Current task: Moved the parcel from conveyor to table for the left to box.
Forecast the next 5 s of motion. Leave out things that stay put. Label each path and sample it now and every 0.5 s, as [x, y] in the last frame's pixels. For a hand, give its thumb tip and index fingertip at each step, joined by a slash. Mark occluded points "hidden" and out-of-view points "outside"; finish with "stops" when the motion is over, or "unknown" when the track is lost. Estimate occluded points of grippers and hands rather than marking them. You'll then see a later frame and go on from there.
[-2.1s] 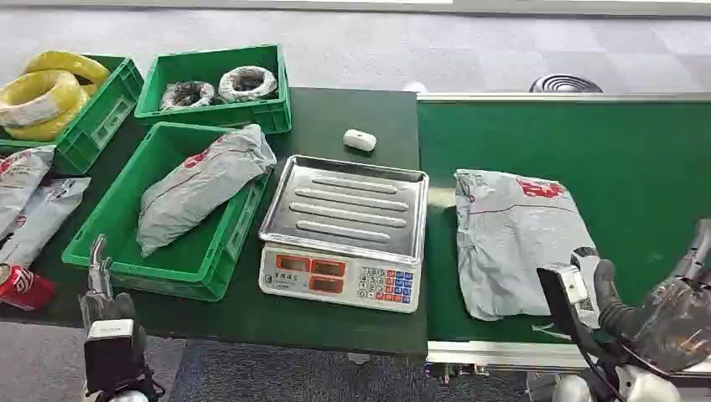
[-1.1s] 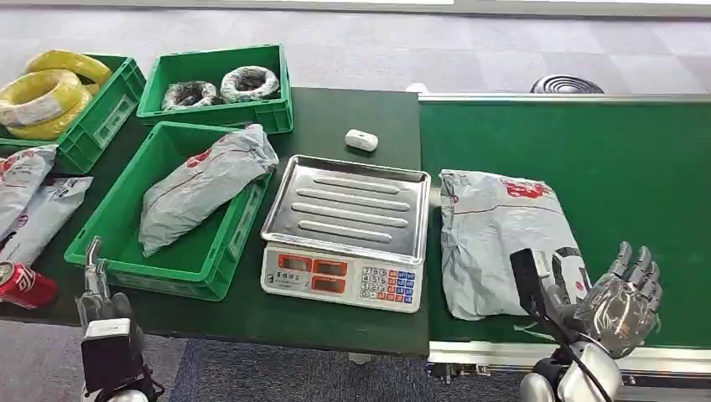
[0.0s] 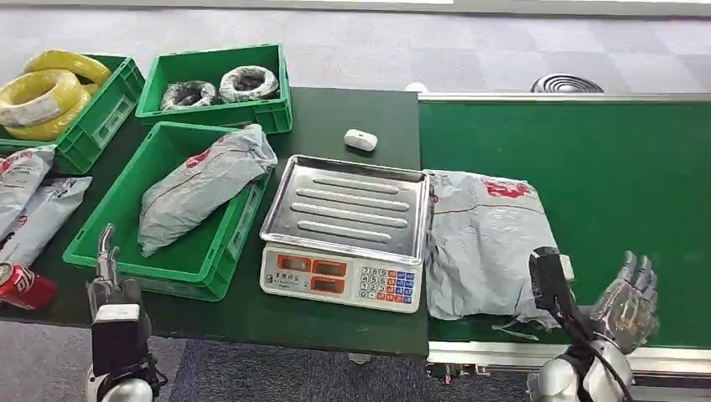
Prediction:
right robot hand: [562, 290]/[630, 253] [531, 287]/[578, 252] [538, 285]/[594, 254] [544, 283]/[611, 257] [559, 281]/[637, 250] [544, 242]/[618, 217] [520, 218]/[589, 198] [471, 251]/[531, 227] [479, 269]/[531, 234] [485, 281]/[542, 251] [483, 291]/[535, 265]

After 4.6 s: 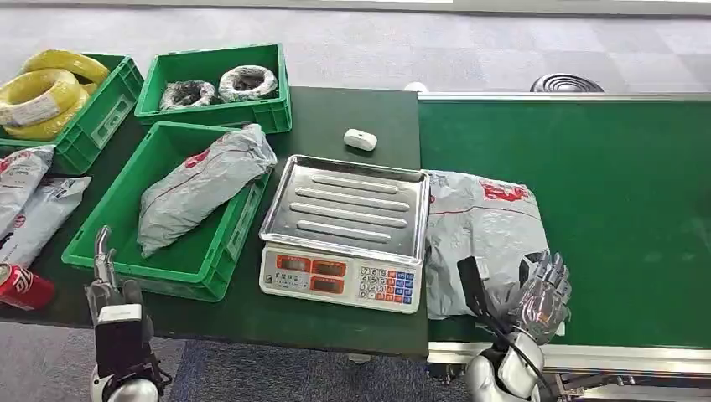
large grey plastic parcel: [489, 249] [488, 249] [487, 249] [485, 249] [489, 242] [491, 243] [494, 270] [496, 277] [501, 284] [504, 289] [506, 289]
small grey parcel with red print: hidden hidden [709, 214] [709, 222] [708, 230] [706, 238] [705, 245] [703, 250] [700, 253] [696, 255] [689, 256]
left robot hand: [131, 282]/[106, 228] [132, 283]/[108, 228] [133, 284]/[110, 229] [132, 284]/[109, 228] [132, 286]/[108, 229] [134, 288]/[110, 230] [144, 287]/[120, 229] [141, 283]/[117, 225] [136, 281]/[113, 225] [131, 280]/[109, 225] [130, 281]/[106, 226]
right robot hand: [487, 283]/[544, 254] [482, 292]/[533, 268] [480, 300]/[524, 282] [489, 302]/[522, 297] [507, 288]/[535, 265] [526, 259]/[550, 226] [533, 184]/[574, 162] [494, 189]/[585, 152] [495, 261]/[560, 238] [500, 307]/[543, 295] [506, 310]/[539, 305]

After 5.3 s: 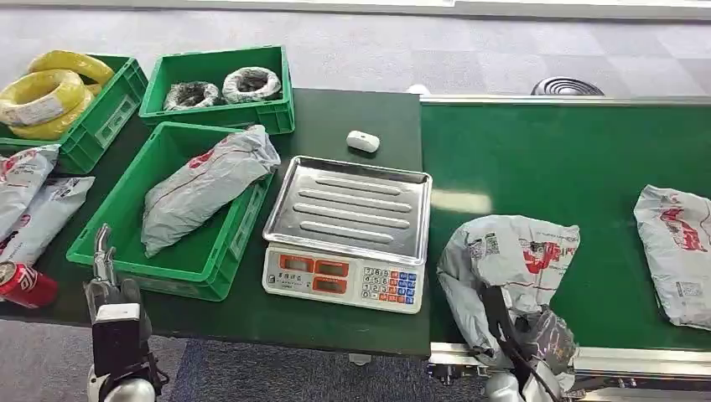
large grey plastic parcel: [507, 289] [528, 248] [523, 171] [475, 89] [413, 78] [341, 115] [350, 157] [359, 195] [365, 213] [364, 226] [369, 231]
left robot hand: [129, 281]/[106, 227] [130, 285]/[106, 230] [143, 282]/[121, 226] [161, 274]/[142, 215] [166, 265]/[147, 209] [169, 261]/[152, 207] [168, 268]/[151, 216] [166, 276]/[148, 225] [157, 284]/[137, 232] [149, 288]/[127, 233] [147, 283]/[127, 227]
right robot hand: [508, 310]/[539, 309] [536, 291]/[567, 283] [540, 222]/[573, 205] [508, 129]/[541, 107] [459, 114]/[484, 87] [397, 148]/[413, 118] [385, 162]/[426, 109] [379, 175]/[441, 105] [396, 185]/[466, 123] [412, 195]/[470, 141] [448, 184]/[478, 155]

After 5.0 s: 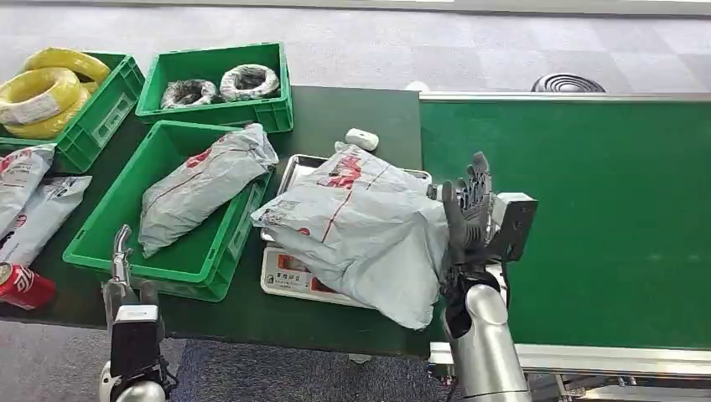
large grey plastic parcel: [369, 231] [369, 232] [370, 233] [364, 233] [342, 229] [339, 228] [368, 217] [398, 205] [428, 194] [428, 191] [430, 189]
small grey parcel with red print: hidden hidden hidden hidden hidden [709, 174] [709, 177] [709, 179] [709, 181] [709, 188] [708, 193]
left robot hand: [147, 283]/[127, 227] [148, 283]/[127, 227] [147, 284]/[125, 226] [151, 264]/[117, 201] [223, 180]/[156, 99] [339, 181]/[306, 86] [339, 184]/[316, 94] [339, 187]/[326, 102] [339, 190]/[336, 110] [336, 187]/[329, 108] [311, 184]/[299, 111]
right robot hand: [448, 184]/[478, 155] [519, 203]/[567, 157] [552, 225]/[612, 167] [442, 254]/[491, 208] [370, 275]/[412, 214] [364, 272]/[404, 215] [445, 250]/[506, 225] [526, 228]/[608, 234] [607, 205]/[709, 243] [708, 291]/[709, 333] [702, 261]/[709, 328]

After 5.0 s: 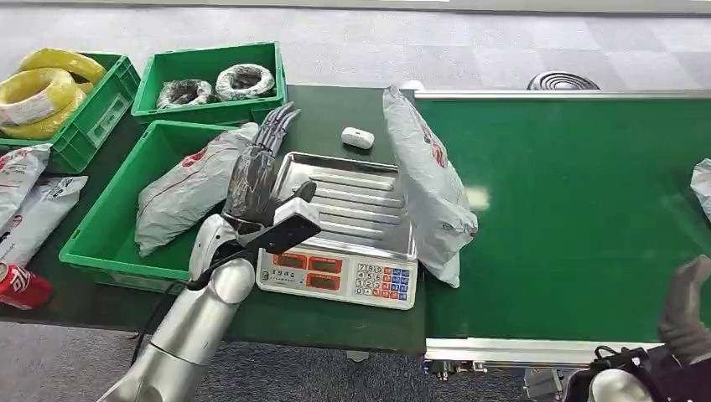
large grey plastic parcel: [430, 189] [437, 185] [447, 187] [476, 190] [469, 191] [448, 189] [459, 191] [460, 198] [459, 200] [465, 202] [472, 204]
small grey parcel with red print: [708, 193] [707, 199] [705, 204] [704, 209] [701, 214] [697, 218] [692, 221] [685, 223] [680, 223] hidden hidden
left robot hand: [311, 184]/[299, 111] [312, 194]/[299, 127] [302, 223]/[291, 159] [237, 283]/[220, 226] [219, 298]/[200, 241] [216, 303]/[196, 245] [223, 304]/[204, 247] [246, 310]/[228, 250] stops
right robot hand: [702, 261]/[709, 328] [647, 250]/[709, 311] [654, 237]/[709, 300] [568, 238]/[654, 217] [497, 251]/[559, 193] [484, 251]/[561, 198] [502, 244]/[571, 197] [471, 243]/[526, 205] [464, 241]/[510, 213] [463, 249]/[502, 230] [467, 259]/[503, 255]

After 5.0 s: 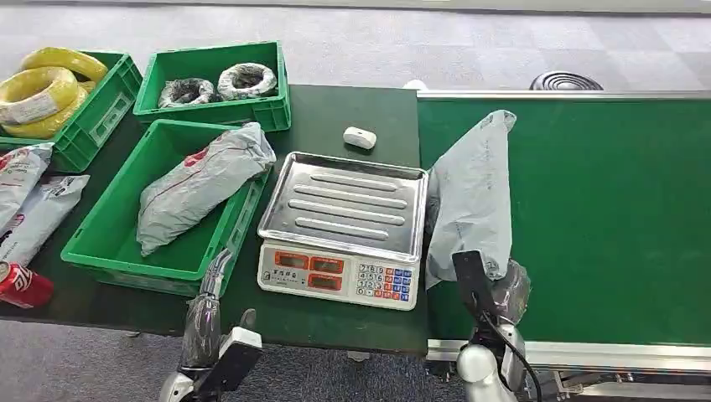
large grey plastic parcel: [472, 204] [470, 204] [461, 200] [480, 228] [485, 242] stops
left robot hand: [250, 312]/[230, 253] [251, 314]/[231, 254] [256, 316]/[237, 257] [258, 314]/[240, 256] [259, 309]/[242, 252] [254, 303]/[238, 245] [252, 302]/[237, 243] [252, 301]/[235, 242] [250, 303]/[232, 244] [253, 305]/[237, 247] [258, 303]/[243, 244]
right robot hand: [467, 259]/[503, 255] [471, 262]/[511, 248] [494, 242]/[592, 200] [513, 228]/[633, 194] [502, 239]/[588, 215] [502, 298]/[564, 282] [509, 308]/[562, 303] [513, 315]/[570, 299] [569, 284]/[669, 276] [509, 283]/[573, 243] [558, 254]/[648, 223]

